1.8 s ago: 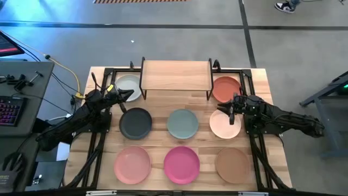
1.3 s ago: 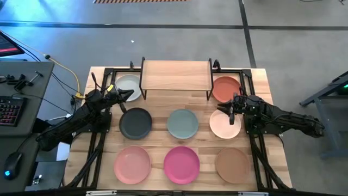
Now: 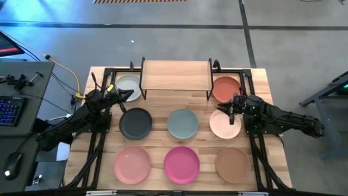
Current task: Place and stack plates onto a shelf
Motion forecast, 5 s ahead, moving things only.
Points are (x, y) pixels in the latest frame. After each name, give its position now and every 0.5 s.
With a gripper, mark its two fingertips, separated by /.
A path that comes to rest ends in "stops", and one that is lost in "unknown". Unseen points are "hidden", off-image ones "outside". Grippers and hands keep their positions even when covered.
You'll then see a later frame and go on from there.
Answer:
robot's left gripper: (134, 91)/(134, 91) (134, 91)/(134, 91) (134, 91)/(134, 91) (134, 91)/(134, 91) (134, 91)/(134, 91) (134, 91)/(134, 91) (134, 91)/(134, 91) (133, 89)/(133, 90) (127, 82)/(127, 82) (123, 72)/(123, 72) (122, 62)/(122, 63)
robot's right gripper: (217, 108)/(217, 106) (217, 108)/(217, 106) (217, 108)/(217, 106) (217, 107)/(217, 105) (217, 103)/(217, 102) (224, 90)/(224, 89) (238, 79)/(238, 77) (239, 74)/(240, 72) (232, 72)/(234, 70) (229, 82)/(231, 80) (225, 89)/(227, 86)

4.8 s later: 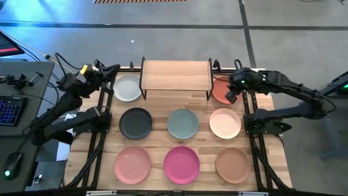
robot's left gripper: (121, 64)/(121, 65) (125, 64)/(125, 64) (126, 65)/(126, 65) (127, 66)/(127, 66) (126, 66)/(127, 66) (126, 66)/(127, 66) (129, 66)/(129, 66) stops
robot's right gripper: (227, 87)/(229, 84) (224, 93)/(227, 89) (225, 91)/(228, 86) (226, 100)/(227, 95) (227, 103)/(227, 98) (229, 106)/(228, 101) (228, 107)/(228, 102) (229, 108)/(229, 103) (229, 105)/(229, 104) (228, 102)/(228, 102) (229, 99)/(229, 99)

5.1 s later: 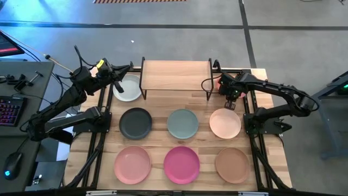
terracotta red plate: (231, 87) (233, 84) (232, 75) (228, 58) (219, 51) (201, 56) (191, 68) (193, 71) stops
robot's right gripper: (229, 99)/(229, 99) (230, 97)/(230, 97) (228, 85)/(228, 85) (227, 72)/(227, 72) (219, 67)/(219, 67) (206, 72)/(206, 72) (198, 82)/(198, 82) (200, 84)/(200, 84) (199, 85)/(199, 85) stops

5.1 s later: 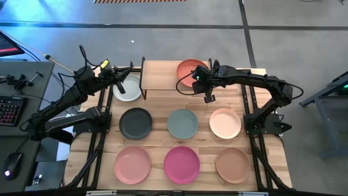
robot's right gripper: (200, 88)/(200, 88) (198, 89)/(198, 89) (198, 88)/(198, 88) (199, 89)/(198, 88) (199, 88)/(198, 85) (196, 95)/(196, 91) (196, 113)/(196, 109) (194, 135)/(195, 131) (194, 149)/(195, 145) (190, 151)/(191, 148) (190, 149)/(190, 148)

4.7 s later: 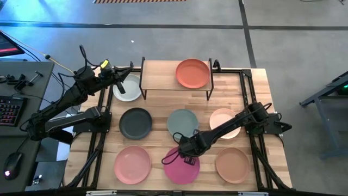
magenta plate: (182, 165) (182, 163) (182, 162) (181, 155) (179, 140) (183, 102) (194, 69) (191, 68) (193, 69) (193, 71) (193, 73)
robot's right gripper: (189, 150)/(191, 146) (191, 151)/(191, 150) (190, 149)/(190, 149) (188, 141)/(188, 141) (188, 123)/(188, 123) (197, 84)/(197, 84) (209, 60)/(209, 60) stops

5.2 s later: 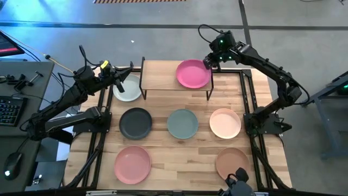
robot's left gripper: (132, 68)/(132, 68) (133, 68)/(133, 69) (133, 64)/(133, 64) (128, 71)/(128, 71) (123, 85)/(124, 86) (121, 90)/(123, 92) (124, 95)/(126, 98) (128, 97)/(130, 99) (128, 101)/(131, 103) stops

